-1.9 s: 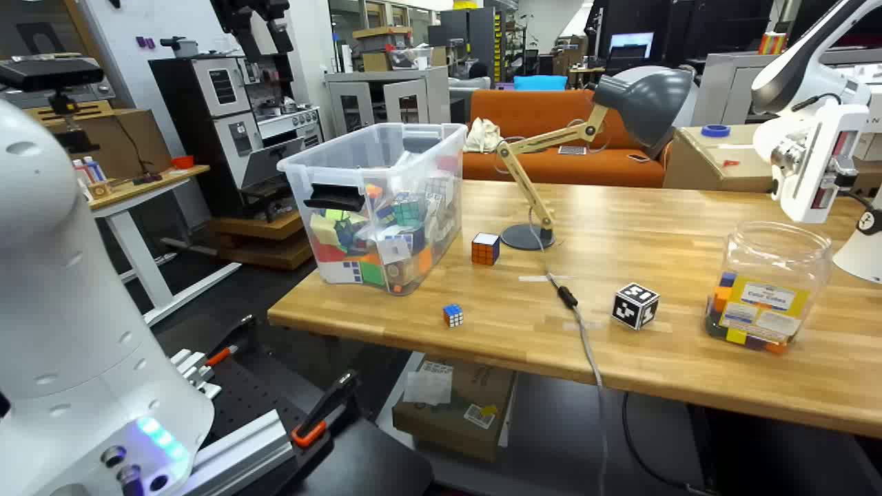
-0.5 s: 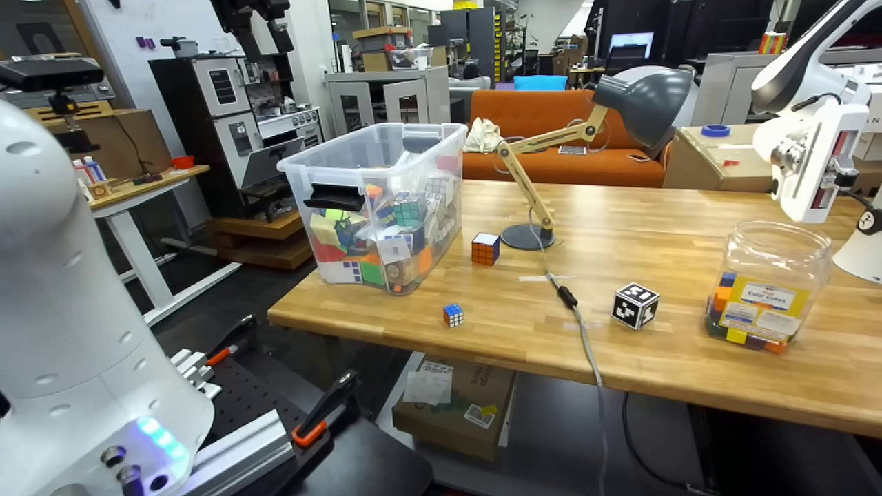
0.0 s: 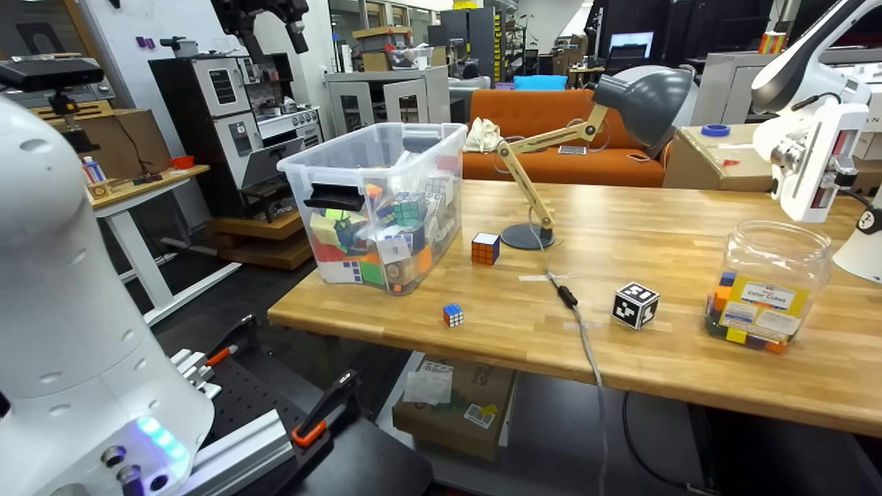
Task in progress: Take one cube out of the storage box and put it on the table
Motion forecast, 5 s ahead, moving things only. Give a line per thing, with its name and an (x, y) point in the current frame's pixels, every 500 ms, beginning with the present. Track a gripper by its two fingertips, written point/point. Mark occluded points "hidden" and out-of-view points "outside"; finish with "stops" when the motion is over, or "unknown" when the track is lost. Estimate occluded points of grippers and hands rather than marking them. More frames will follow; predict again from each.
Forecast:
gripper: (304, 51)/(264, 62) (310, 63)/(267, 72) (310, 63)/(268, 72) (336, 83)/(296, 88) (346, 98)/(308, 101) (347, 98)/(309, 102) (368, 106)/(332, 107) (370, 127)/(335, 127) (370, 125)/(335, 125) (368, 148)/(333, 141) (385, 176)/(352, 166)

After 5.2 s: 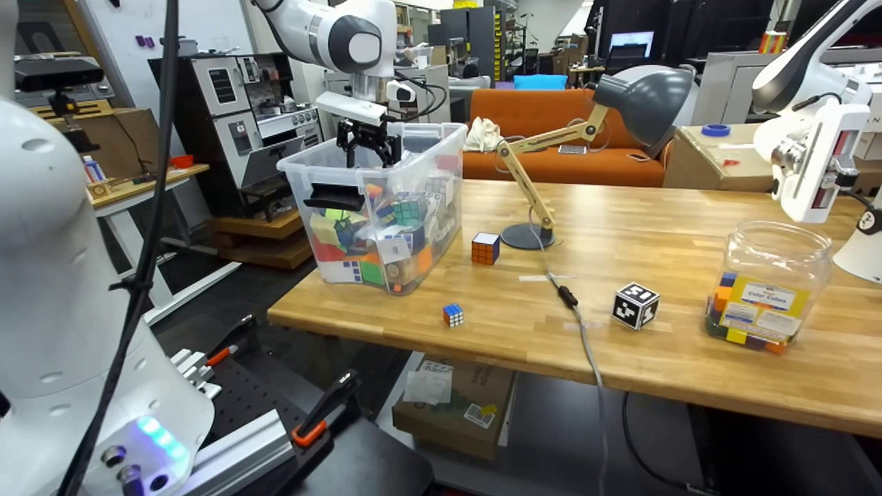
scrambled multicolored Rubik's cube: (371, 197) (371, 197) (371, 197) (371, 197) (371, 197) (370, 196) (369, 196) (368, 193) (367, 177) (388, 160) (423, 142)
gripper: (385, 178)/(353, 168) (386, 178)/(353, 168) (390, 197)/(359, 186) (388, 198)/(357, 188) (384, 201)/(353, 191) (384, 200)/(354, 188) (380, 203)/(350, 191) (377, 204)/(353, 194) (376, 195)/(356, 187) (404, 147)/(383, 144) (443, 102)/(424, 102)

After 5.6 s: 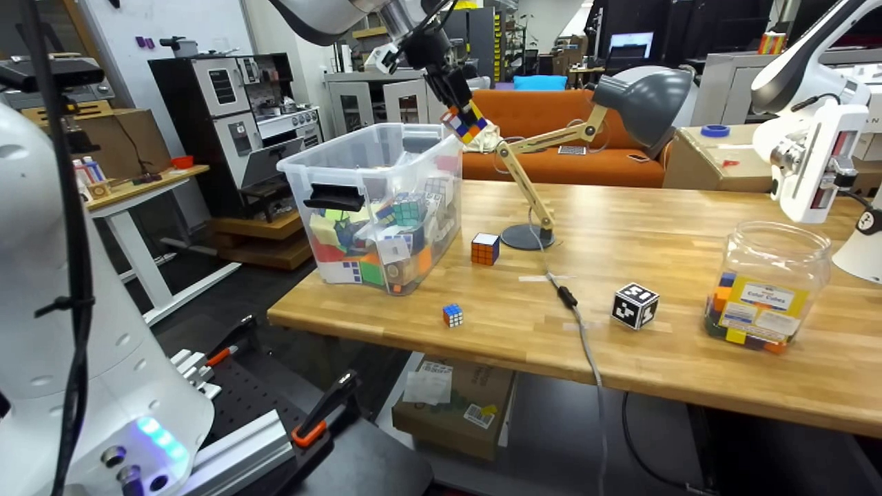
scrambled multicolored Rubik's cube: (464, 121) (462, 136) (460, 150) (459, 165) (474, 174) (488, 183) (491, 191) (498, 216) (507, 242) (510, 256) (508, 272)
gripper: (472, 122)/(460, 119) (456, 159)/(450, 150) (456, 158)/(450, 150) (464, 165)/(460, 155) (493, 184)/(492, 171) (498, 191)/(497, 177) (497, 193)/(496, 179) (503, 224)/(504, 210) (509, 248)/(511, 235) (514, 266)/(517, 253) (508, 277)/(512, 264)

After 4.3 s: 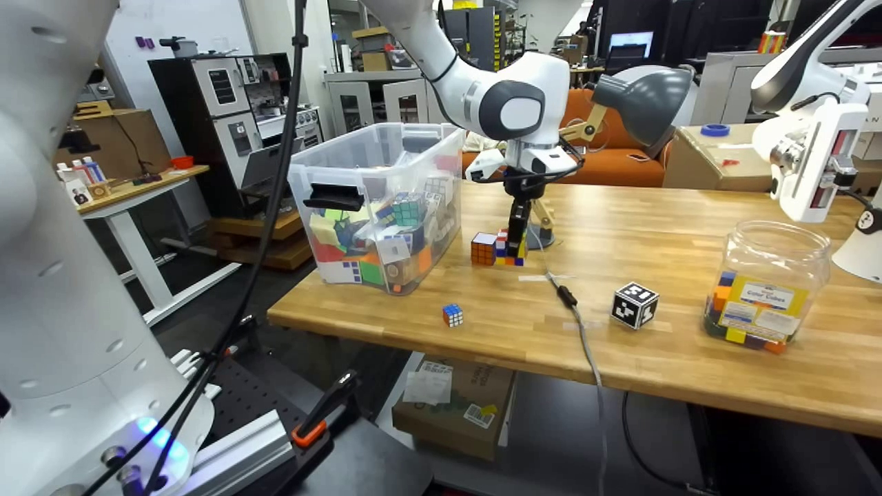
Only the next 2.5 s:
scrambled multicolored Rubik's cube: (511, 249) (507, 269) (510, 277) stops
gripper: (514, 256)/(516, 244) (509, 277)/(512, 265) (511, 272)/(514, 258) (513, 254)/(518, 236) (520, 198)/(524, 179) (502, 173)/(508, 152)

